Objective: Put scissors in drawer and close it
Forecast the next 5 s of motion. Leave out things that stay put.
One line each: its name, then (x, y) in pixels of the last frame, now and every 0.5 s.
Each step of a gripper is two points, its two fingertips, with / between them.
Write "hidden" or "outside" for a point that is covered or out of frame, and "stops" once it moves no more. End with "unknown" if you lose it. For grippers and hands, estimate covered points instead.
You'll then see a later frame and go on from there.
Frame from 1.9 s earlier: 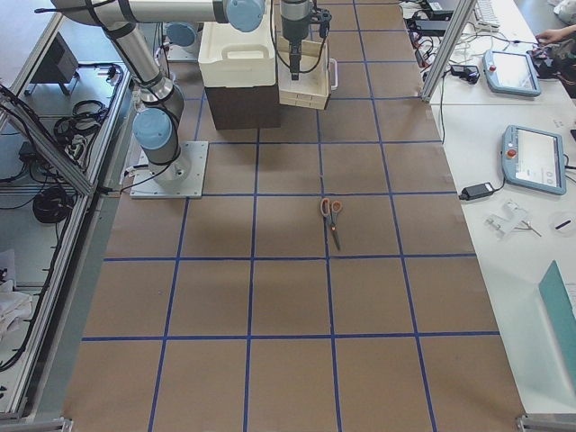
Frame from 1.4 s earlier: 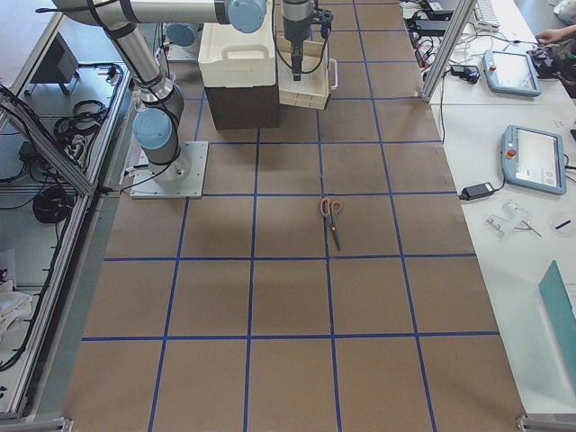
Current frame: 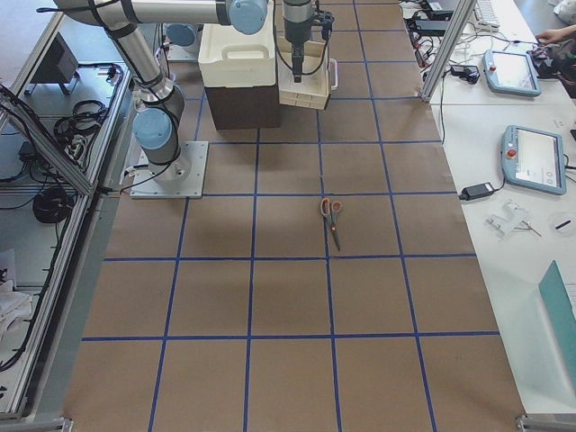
robot's right gripper: (299, 63)/(298, 82) (301, 67)/(302, 86) (306, 88)/(317, 107) (314, 122)/(335, 138) (323, 153)/(348, 165) (326, 177)/(353, 184) (325, 194)/(353, 194) (329, 209)/(355, 206) (324, 215)/(350, 213) (322, 218)/(346, 217) (320, 221)/(344, 219)

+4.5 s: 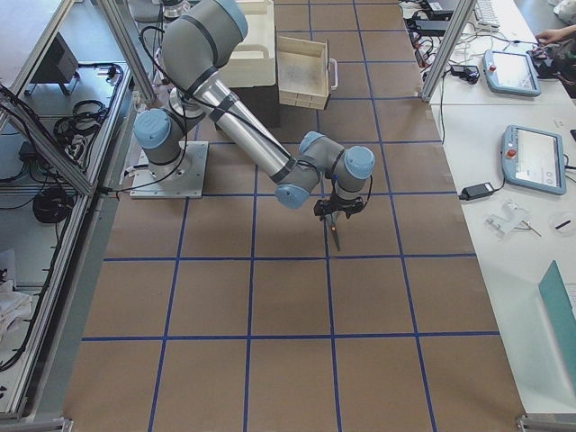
orange-handled scissors: (332, 219) (332, 219) (332, 219) (332, 219) (333, 219) (336, 213) (338, 173) (331, 138) (323, 108) (314, 78) (311, 65)
robot's right gripper: (321, 219)/(346, 217) (320, 221)/(344, 219) (319, 222)/(342, 221) (323, 225)/(334, 224) (325, 225)/(333, 224) (331, 217)/(339, 217) (336, 180)/(344, 179) (327, 129)/(335, 128) (318, 89)/(326, 89) (310, 74)/(318, 74) (306, 66)/(313, 66)

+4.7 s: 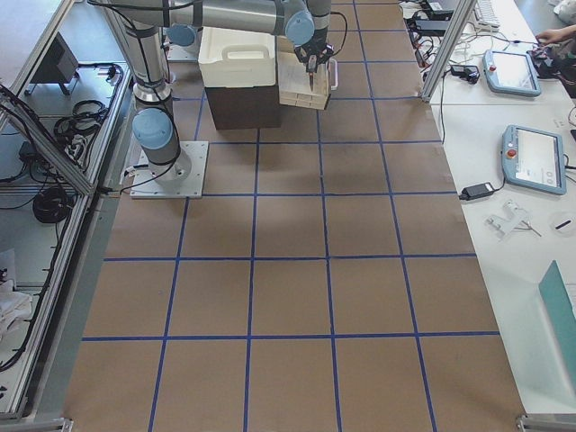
robot's right gripper: (308, 71)/(315, 72) (305, 65)/(312, 64) (304, 66)/(311, 66) (302, 66)/(311, 66) (300, 54)/(321, 58) (315, 52)/(329, 65) (316, 56)/(323, 73) (316, 56)/(321, 73) (316, 57)/(319, 74) (312, 57)/(314, 75) (311, 56)/(313, 73)

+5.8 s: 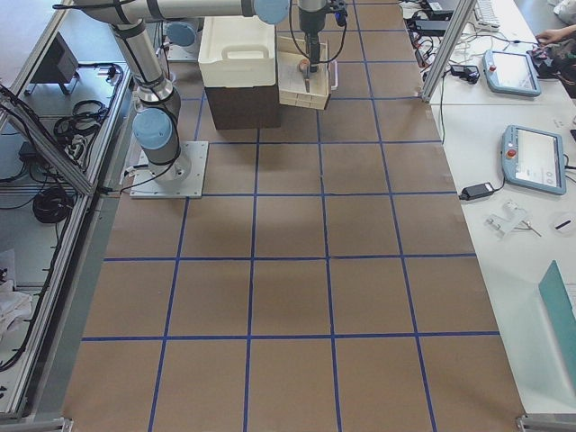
robot's left gripper: outside outside outside outside outside outside (336, 17)/(340, 26) (343, 43)/(346, 54) (347, 58)/(350, 71) (348, 68)/(352, 81) (343, 77)/(346, 90)

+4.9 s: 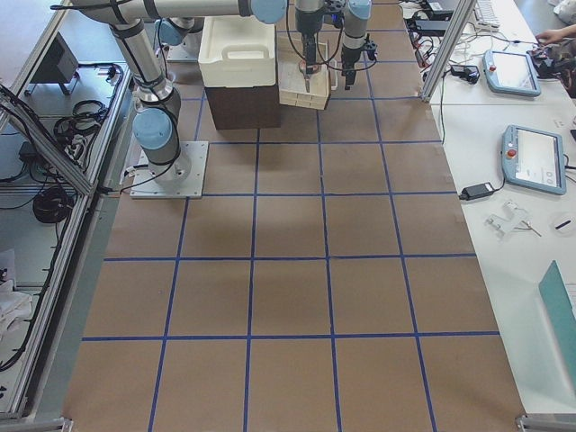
orange-handled scissors: (308, 74) (308, 73) (308, 73) (307, 72) (304, 71) (299, 69) (293, 68) (282, 67) hidden hidden hidden
wooden drawer with white handle: (303, 73) (303, 73) (303, 72) (302, 72) (300, 71) (297, 69) (291, 68) (280, 67) (268, 67) (258, 66) (257, 66)
robot's left gripper: (343, 76)/(347, 89) (341, 81)/(344, 95) (336, 81)/(339, 96) (335, 79)/(338, 93) (333, 73)/(336, 88) (329, 66)/(332, 81) (323, 61)/(325, 76) (311, 57)/(313, 72) (296, 53)/(297, 68) (289, 55)/(290, 70) (290, 53)/(290, 68)

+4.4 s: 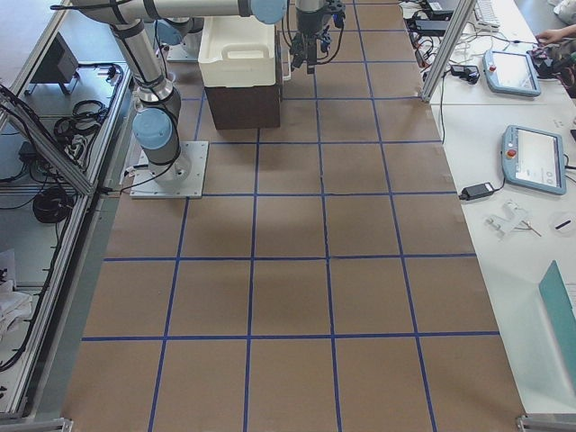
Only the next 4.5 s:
robot's left gripper: (290, 55)/(290, 70) (289, 54)/(289, 69) (300, 50)/(301, 63) (311, 24)/(312, 36) outside/(314, 5) outside outside outside stops

